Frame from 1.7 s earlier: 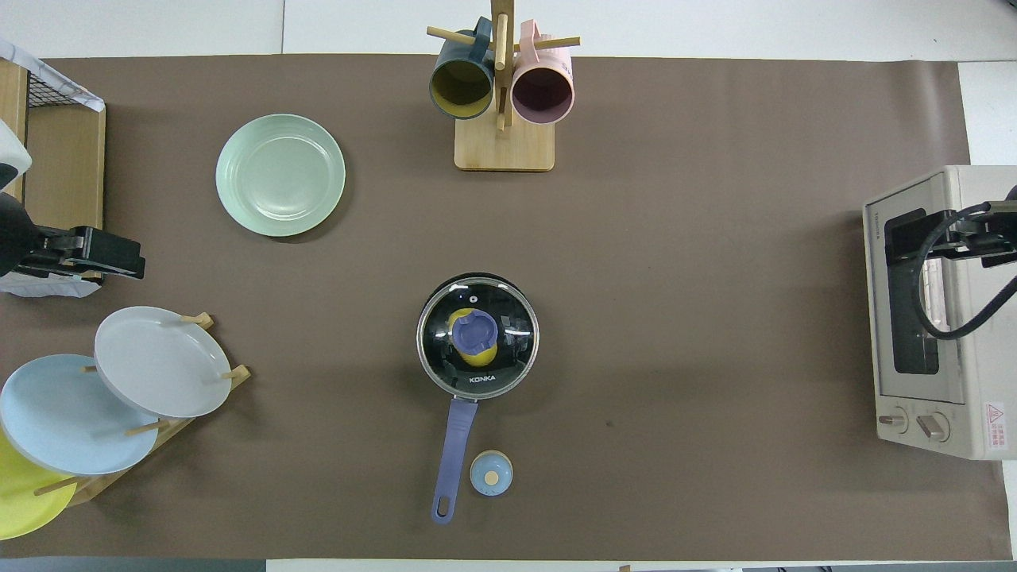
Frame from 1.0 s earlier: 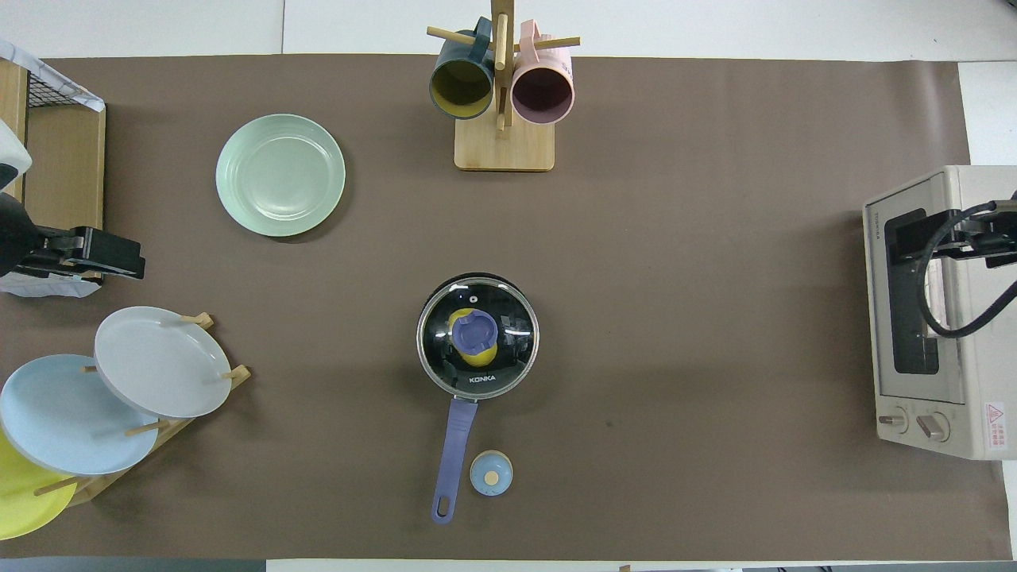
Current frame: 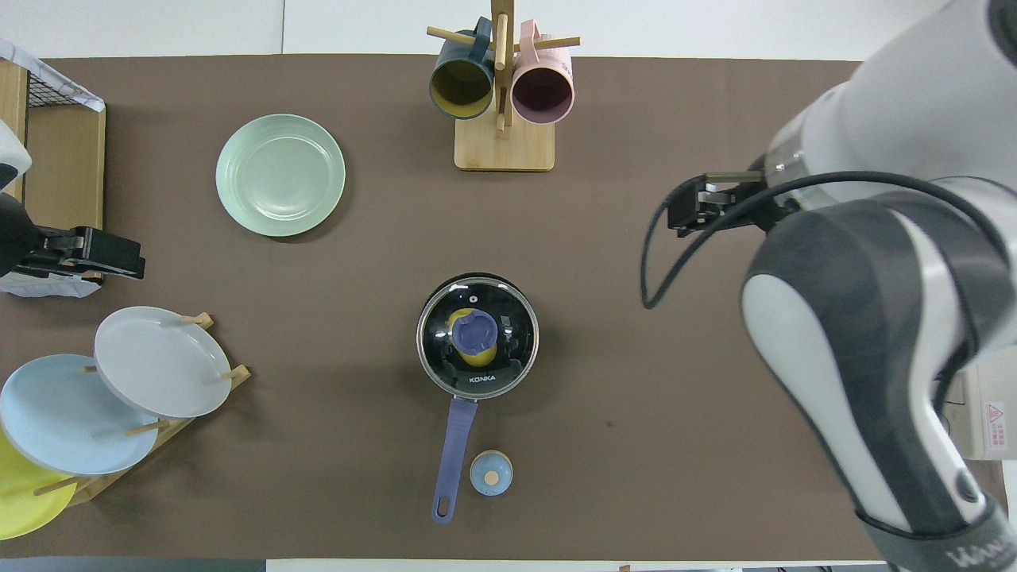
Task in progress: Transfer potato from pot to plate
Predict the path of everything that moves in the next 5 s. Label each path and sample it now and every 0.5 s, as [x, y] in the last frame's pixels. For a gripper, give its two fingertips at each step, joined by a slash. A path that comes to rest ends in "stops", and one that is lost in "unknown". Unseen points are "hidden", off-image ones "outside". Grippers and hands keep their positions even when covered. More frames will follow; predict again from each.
robot's right gripper: [772, 230]/[691, 229] [563, 260]/[489, 256] [508, 302]/[440, 303] [503, 314]/[438, 317] [504, 321]/[441, 324] [499, 329]/[435, 334] [501, 329]/[438, 334] [508, 329]/[445, 334] [504, 329]/[450, 333] [498, 328]/[454, 331] [522, 293]/[475, 298]

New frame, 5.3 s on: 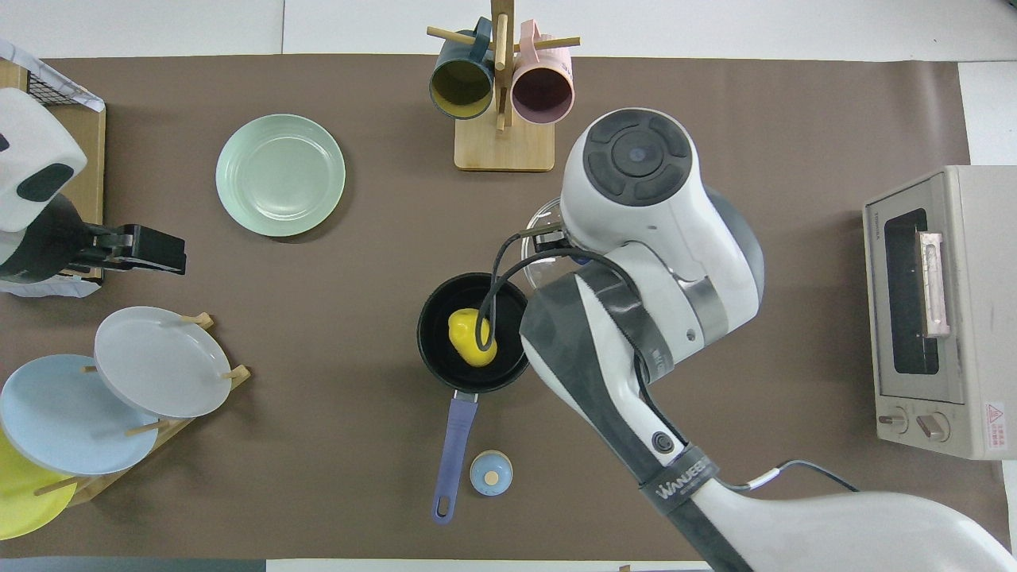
glass lid with blue knob: [583, 254] [705, 238] [749, 262] [747, 286] stops
yellow potato: [472, 337] [472, 337] [472, 337] [472, 337] [472, 337] [472, 337] hidden hidden hidden [433, 301] [251, 183]
robot's left gripper: [174, 261]/[84, 260] [345, 289]/[259, 297] [473, 325]/[403, 338] [500, 324]/[439, 337] [502, 326]/[444, 337] [502, 331]/[446, 341] [506, 335]/[456, 344] [500, 336]/[464, 342] [497, 327]/[458, 334] [404, 249]/[358, 260] [262, 181]/[218, 184]
robot's right gripper: [607, 240]/[561, 248] [735, 219]/[692, 230] [777, 246]/[737, 257] [774, 272]/[734, 283] [794, 257]/[737, 272] [866, 229]/[797, 243] [915, 246]/[835, 255] [933, 266]/[850, 274] [959, 261]/[872, 259] [970, 255]/[881, 250] [983, 257]/[892, 251]

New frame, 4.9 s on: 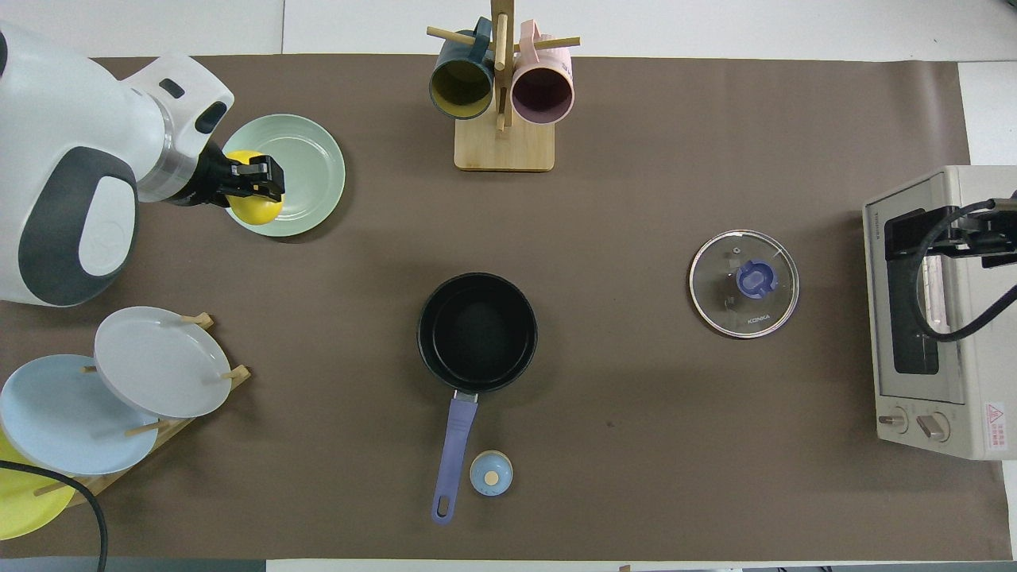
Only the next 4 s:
yellow potato: [253, 186] [244, 169] [277, 178] stops
robot's left gripper: [270, 189]/[225, 194] [274, 176]/[236, 174] [291, 184]/[255, 181] [286, 177]/[228, 172] [169, 185]/[89, 187] [78, 279]/outside [131, 268]/[43, 271] [111, 261]/[18, 264] [117, 270]/[25, 273]

